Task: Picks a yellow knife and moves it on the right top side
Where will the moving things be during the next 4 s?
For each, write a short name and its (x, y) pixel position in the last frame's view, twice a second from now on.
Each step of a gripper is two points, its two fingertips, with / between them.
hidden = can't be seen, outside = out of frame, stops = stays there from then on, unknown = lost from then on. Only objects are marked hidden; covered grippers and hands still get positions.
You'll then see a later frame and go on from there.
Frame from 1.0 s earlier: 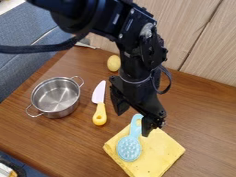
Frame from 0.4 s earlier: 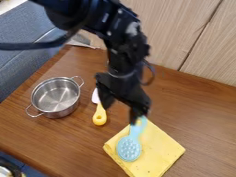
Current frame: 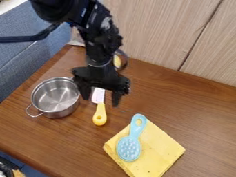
toy knife with yellow handle: (99, 103) (99, 103) (100, 102) (100, 100) (114, 95) (147, 84) (169, 80) (176, 89) (183, 97)
black robot gripper: (86, 99)/(115, 106) (84, 113)/(112, 117) (86, 116)/(111, 119) (90, 115)/(110, 118) (105, 110)/(122, 113) (137, 99)/(155, 103) (158, 95)/(178, 101) (162, 101)/(186, 109) (167, 107)/(194, 117)

